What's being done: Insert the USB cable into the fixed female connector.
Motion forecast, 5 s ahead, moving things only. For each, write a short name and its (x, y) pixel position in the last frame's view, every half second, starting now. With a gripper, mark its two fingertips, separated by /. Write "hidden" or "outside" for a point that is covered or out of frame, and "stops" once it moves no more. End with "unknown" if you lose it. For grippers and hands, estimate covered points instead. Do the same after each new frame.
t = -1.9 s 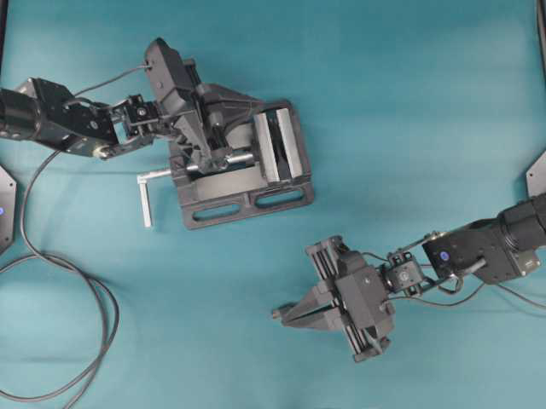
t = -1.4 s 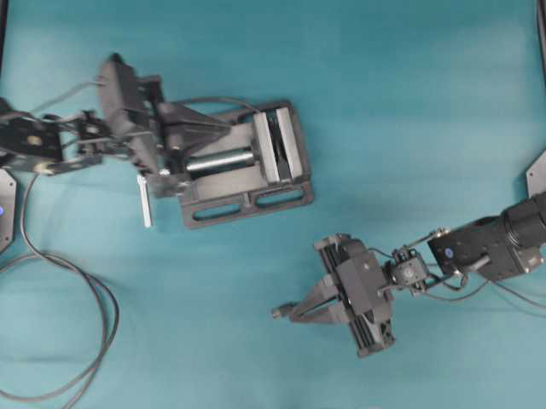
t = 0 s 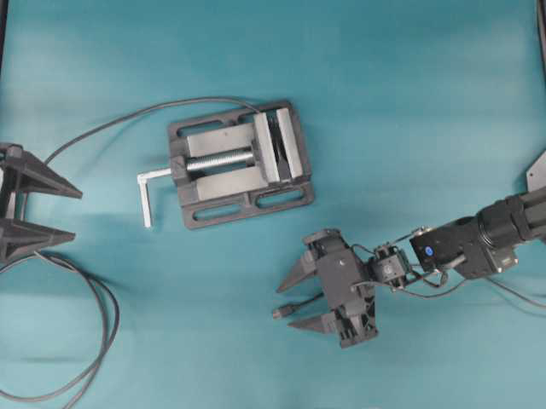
black USB cable plug: (284, 311) (283, 309) (283, 308) (283, 309) (284, 311) (283, 313) (280, 313) (283, 300) (289, 277) (294, 256) (294, 243)
robot's left gripper: (76, 189)/(66, 245) (78, 187)/(67, 244) (78, 187)/(67, 244) (78, 187)/(67, 244) (78, 186)/(67, 243) (78, 186)/(67, 243) (78, 186)/(67, 243) (78, 186)/(67, 243) (78, 185)/(67, 242) (78, 178)/(69, 234) (78, 176)/(68, 233)
robot's right gripper: (287, 334)/(272, 292) (285, 326)/(275, 297) (287, 330)/(277, 302) (298, 328)/(289, 303) (295, 327)/(287, 305) (294, 326)/(286, 306) (288, 322)/(283, 307) (287, 306)/(284, 291) (289, 282)/(289, 267) (289, 261)/(294, 246) (259, 242)/(269, 230)

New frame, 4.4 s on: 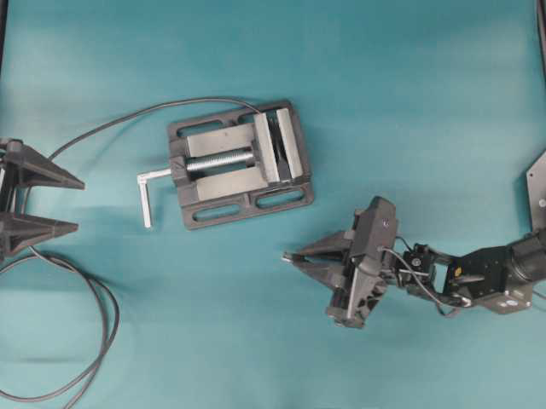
black USB cable plug: (294, 258) (294, 246) (294, 233) (293, 221) (290, 209) (290, 198) (291, 194) (290, 191) stops
robot's right gripper: (293, 264)/(297, 250) (260, 247)/(270, 235) (271, 227)/(285, 219) (287, 227)/(302, 221) (283, 215)/(298, 209) (285, 205)/(300, 201) (284, 200)/(300, 196) (283, 198)/(299, 194) (281, 197)/(297, 194) (282, 196)/(297, 193) (282, 193)/(298, 189)

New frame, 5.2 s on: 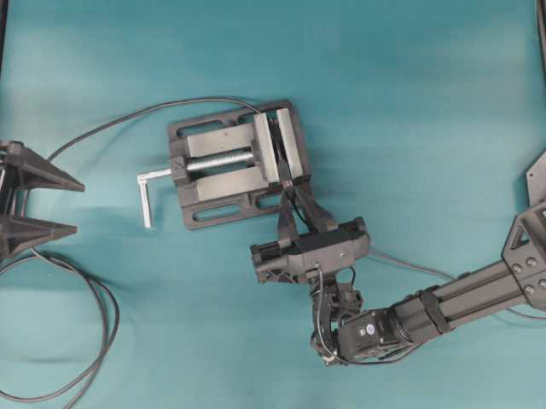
robot's right gripper: (282, 192)/(298, 189) (281, 184)/(297, 180) (279, 177)/(294, 173) (273, 182)/(288, 177) (263, 184)/(294, 174) (264, 176)/(299, 166) (278, 215)/(316, 201) (315, 209)/(352, 193) (325, 224)/(357, 200) (379, 198)/(405, 168) (433, 171)/(445, 137)

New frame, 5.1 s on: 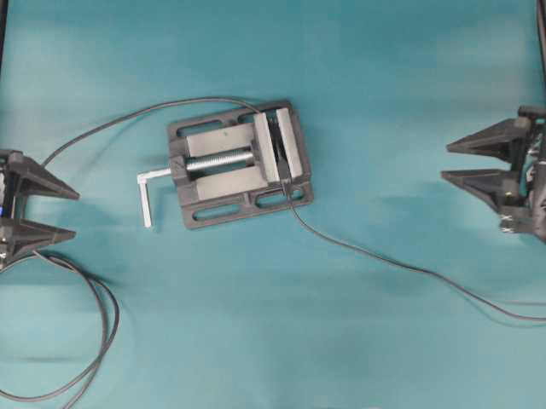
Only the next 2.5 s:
robot's right gripper: (440, 173)/(450, 138) (452, 199)/(452, 171) (453, 206)/(452, 181) (483, 278)/(472, 256) (467, 251)/(459, 227) (472, 262)/(462, 239)

